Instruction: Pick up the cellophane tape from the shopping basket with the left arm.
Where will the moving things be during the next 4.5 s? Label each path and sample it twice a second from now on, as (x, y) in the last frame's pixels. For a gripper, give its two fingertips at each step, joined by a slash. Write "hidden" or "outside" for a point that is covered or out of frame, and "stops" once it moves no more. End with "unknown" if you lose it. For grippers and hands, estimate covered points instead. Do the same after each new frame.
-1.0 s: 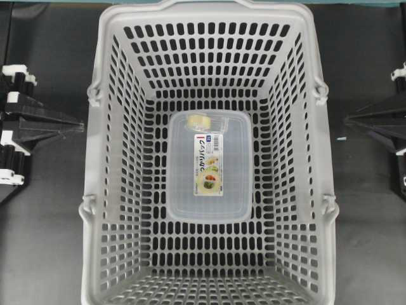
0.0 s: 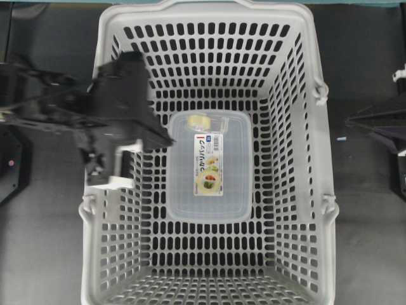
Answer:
yellowish cellophane tape roll: (209, 182) (209, 182) (209, 182) (209, 182) (207, 170) (206, 157) (206, 146) stops
left gripper: (173, 139)/(172, 144) (201, 136)/(192, 172) (209, 147)/(204, 190) (210, 159)/(207, 194) (209, 155)/(205, 182) (207, 142)/(204, 170) (206, 129)/(204, 161) (206, 129)/(204, 160) stops
right gripper: (346, 118)/(346, 123) (344, 104)/(347, 138) stops

